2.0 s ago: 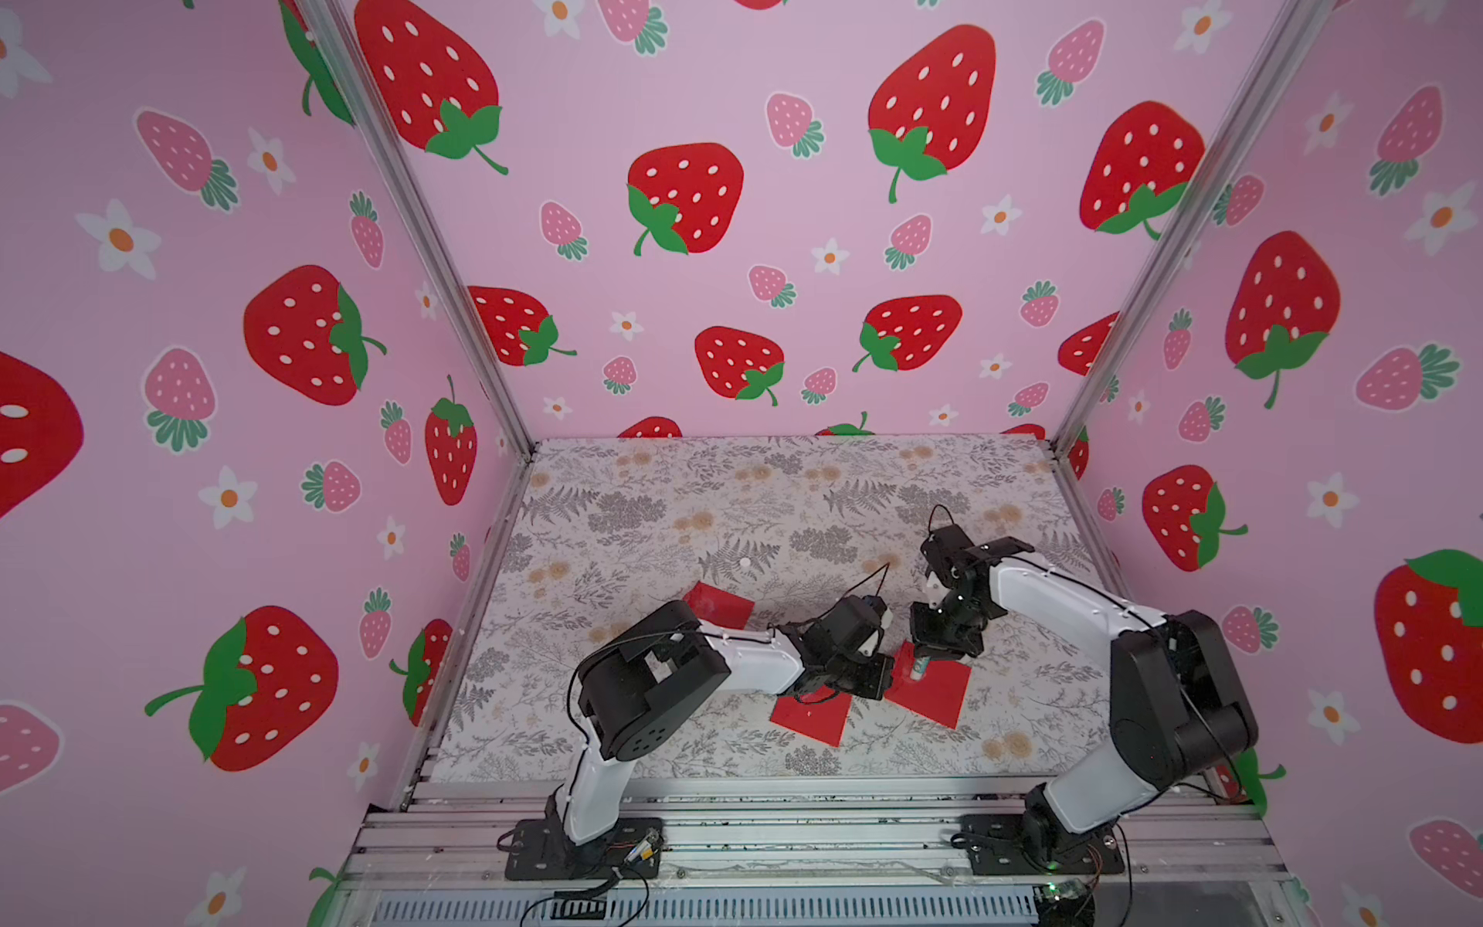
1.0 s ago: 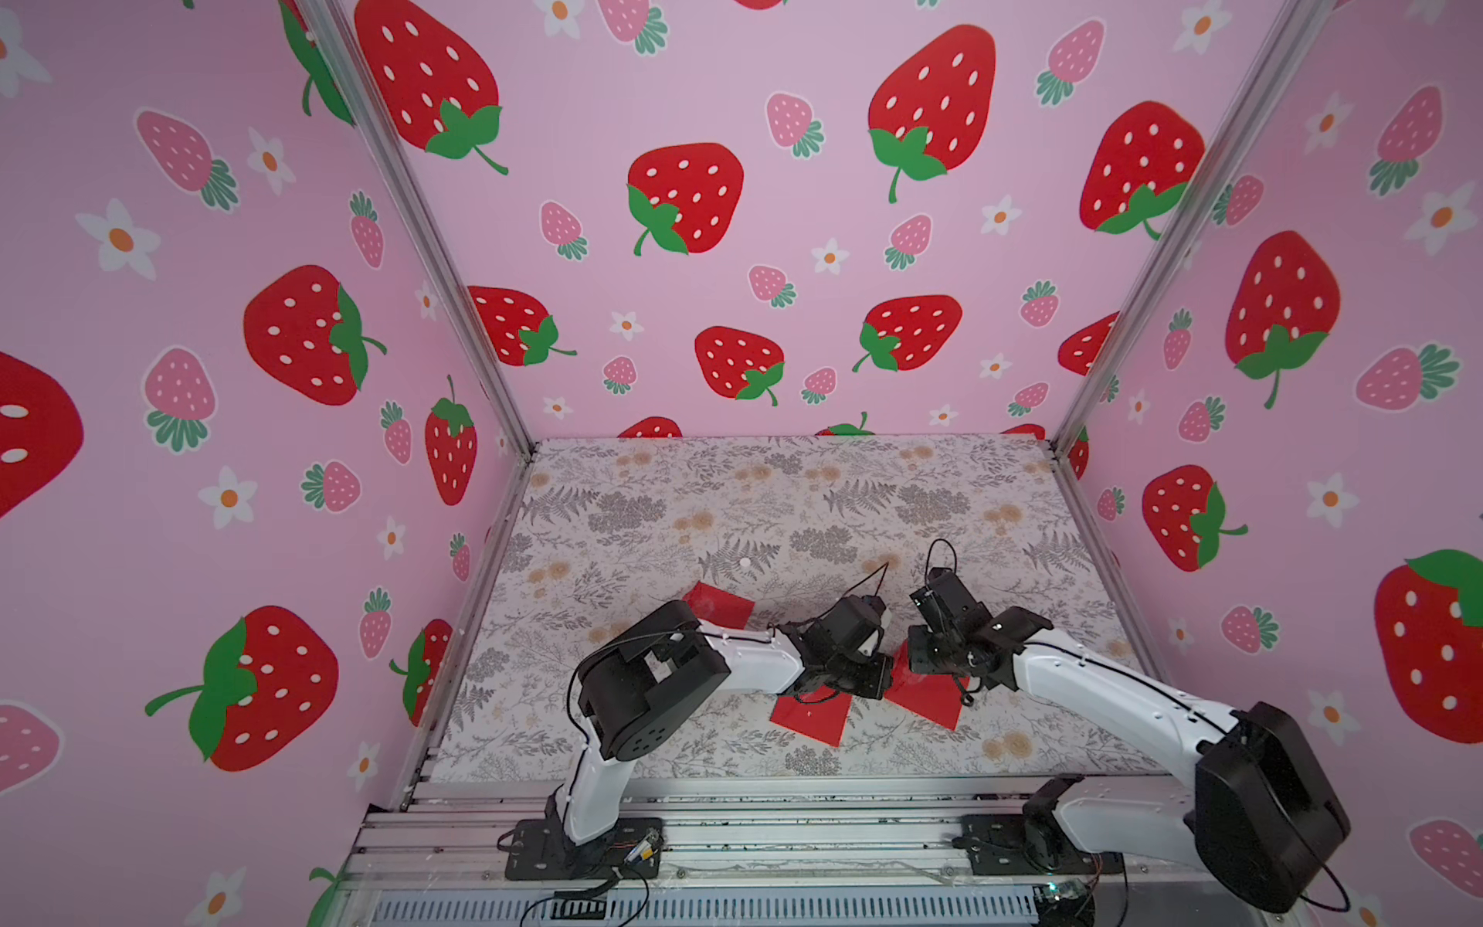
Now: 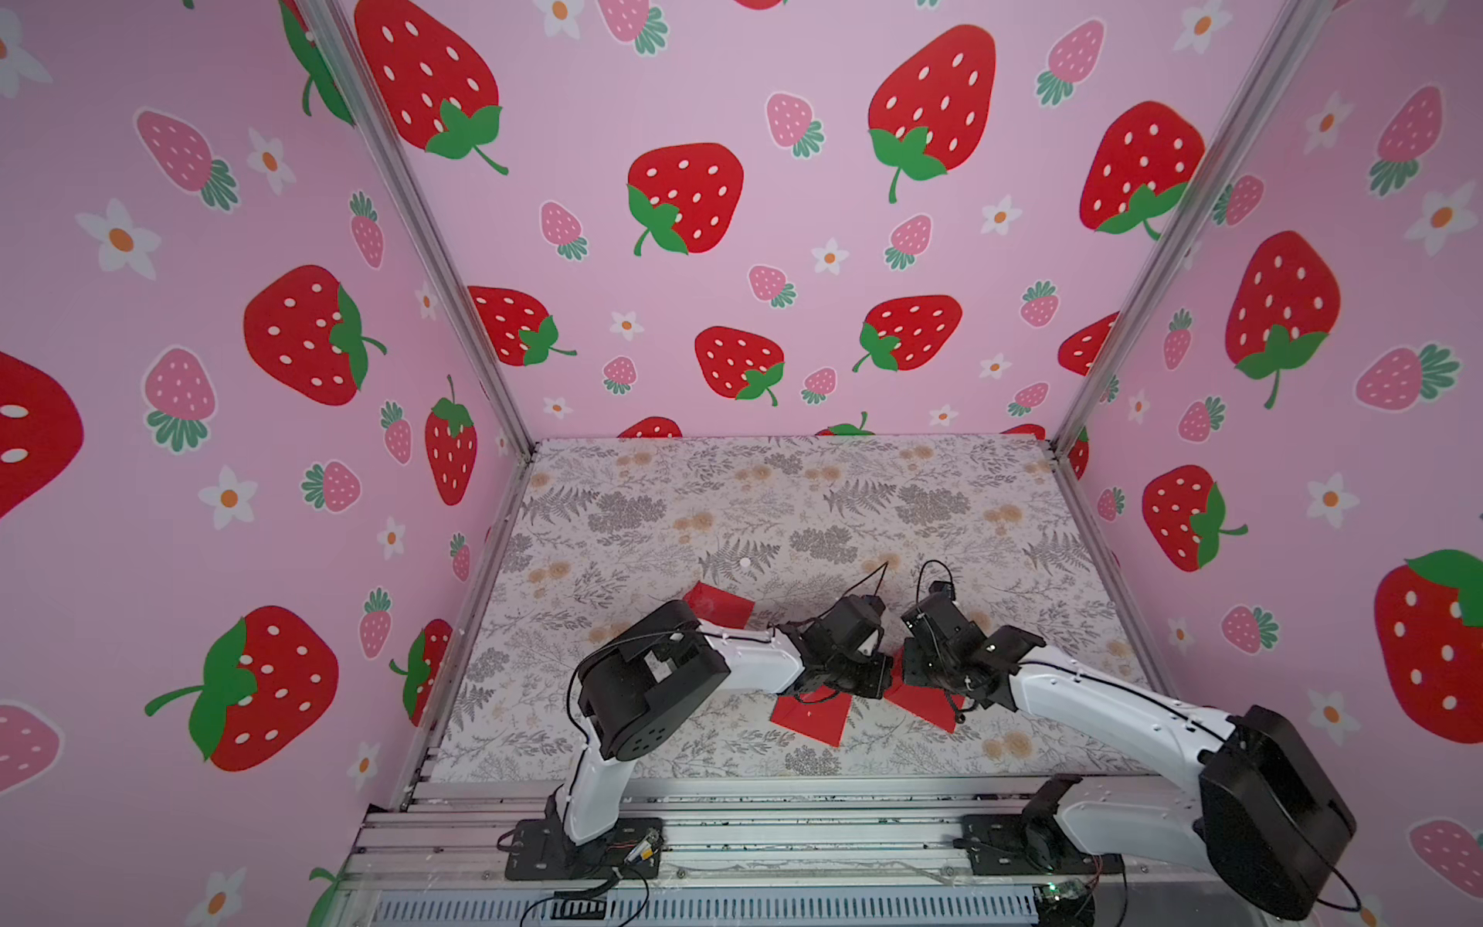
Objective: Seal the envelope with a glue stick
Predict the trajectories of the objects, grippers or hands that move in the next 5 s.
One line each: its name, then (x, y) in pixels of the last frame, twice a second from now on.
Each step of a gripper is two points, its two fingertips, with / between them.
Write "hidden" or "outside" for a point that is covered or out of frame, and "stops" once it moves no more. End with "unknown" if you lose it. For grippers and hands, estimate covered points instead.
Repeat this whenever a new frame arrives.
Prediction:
robot's right gripper: (932, 660)/(943, 662) (944, 667)/(955, 669) (930, 670)/(941, 673) (943, 676)/(954, 678) (920, 660)/(930, 662) (939, 678)/(950, 680) (927, 681)/(937, 683) (947, 685)/(957, 686) (945, 687)/(956, 689) (923, 679)/(933, 682) (953, 653)/(963, 657)

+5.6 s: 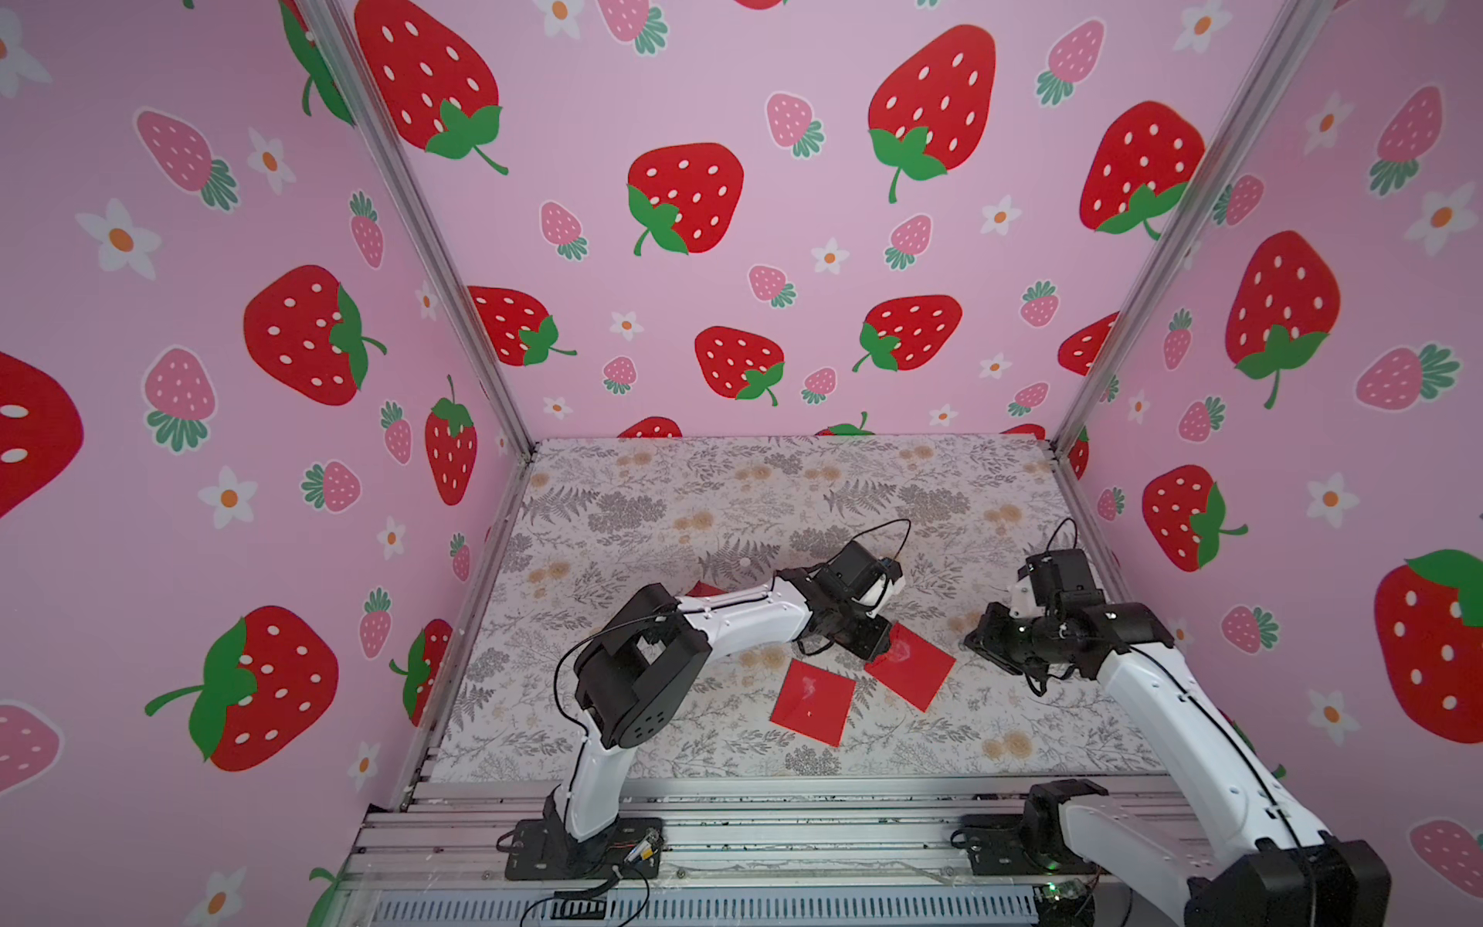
red envelope: (911, 665) (911, 665) (911, 665) (911, 665) (911, 665) (909, 664) (893, 655) (862, 630) (867, 635) stops
robot's left gripper: (879, 642)/(889, 647) (879, 639)/(885, 643) (883, 631)/(888, 633) (885, 630)/(890, 634) (889, 630)/(894, 634) (889, 637)/(892, 638) (871, 621)/(871, 621) (847, 603)/(847, 603) (851, 614)/(855, 618) stops

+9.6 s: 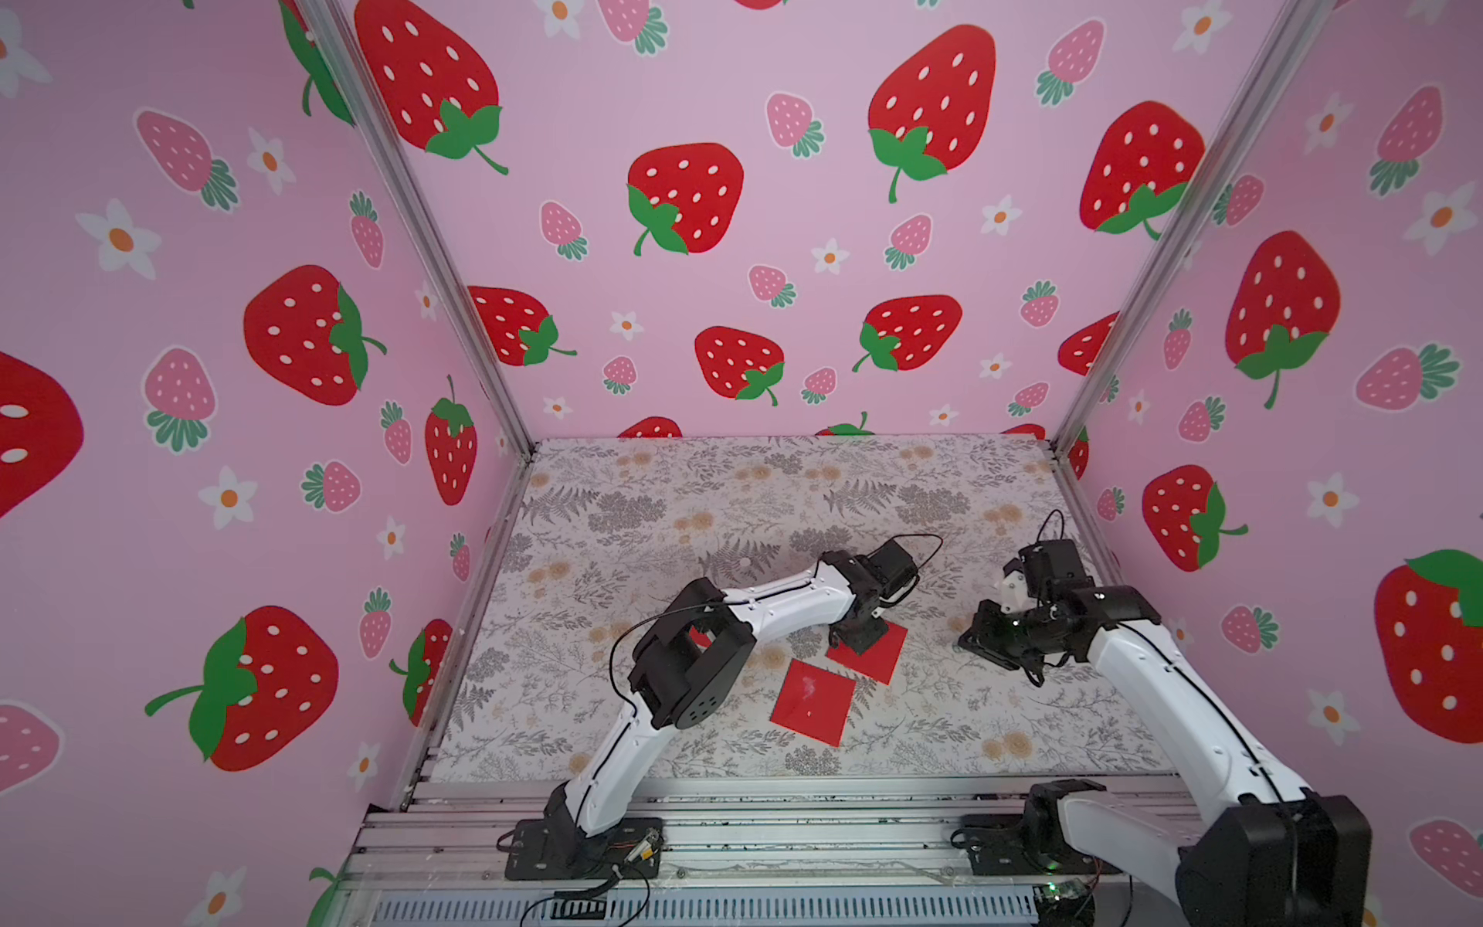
red envelope: (867, 647) (867, 647) (867, 647) (867, 647) (867, 647) (867, 647) (869, 646) (882, 645) (916, 650) stops
robot's left gripper: (852, 628)/(856, 633) (855, 626)/(859, 631) (855, 625)/(859, 630) (861, 606)/(865, 610) (856, 618)/(860, 622) (850, 613)/(857, 619) (829, 634)/(838, 640) (852, 643)/(861, 647) (890, 650)/(899, 655) (784, 595)/(795, 601) (674, 607)/(689, 612)

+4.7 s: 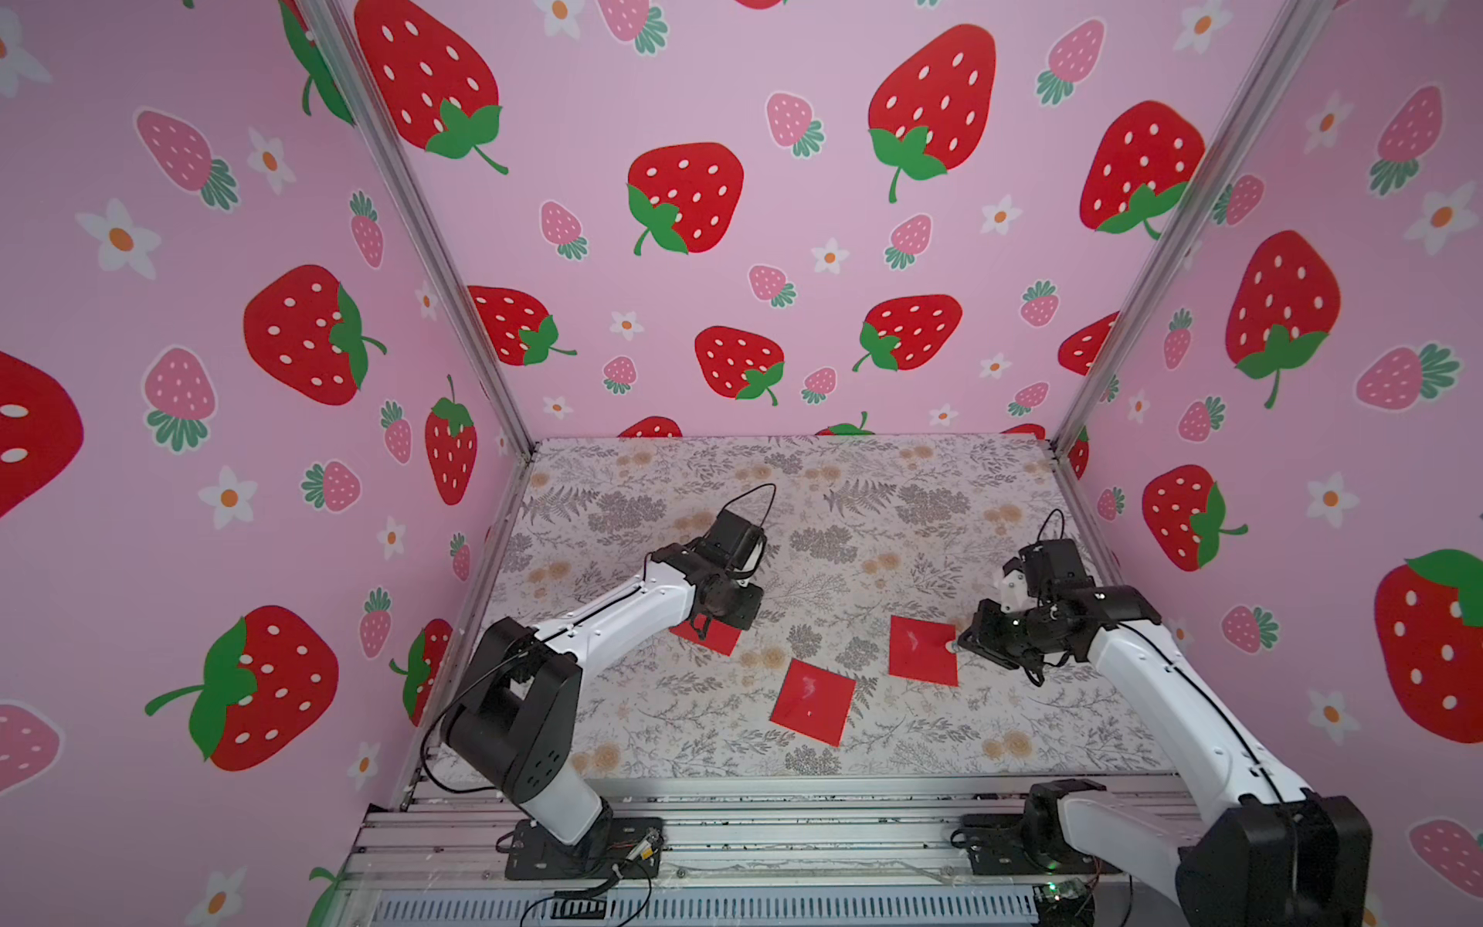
red envelope: (714, 616) (714, 616) (720, 615) (767, 612) (841, 621) (846, 642) stops
robot's left gripper: (736, 603)/(748, 609) (664, 613)/(679, 616) (677, 618)/(680, 619) (728, 623)/(728, 623) (809, 617)/(809, 617) (805, 646)/(812, 649) (808, 647)/(808, 647) (817, 637)/(817, 637) stops
robot's right gripper: (970, 649)/(980, 653) (969, 648)/(979, 653) (969, 648)/(979, 653) (968, 638)/(978, 643) (964, 624)/(973, 628) (930, 612)/(939, 614) (882, 601)/(892, 602) (854, 610)/(863, 609) (859, 620)/(868, 618) (841, 625)/(851, 624) (866, 621)/(875, 619)

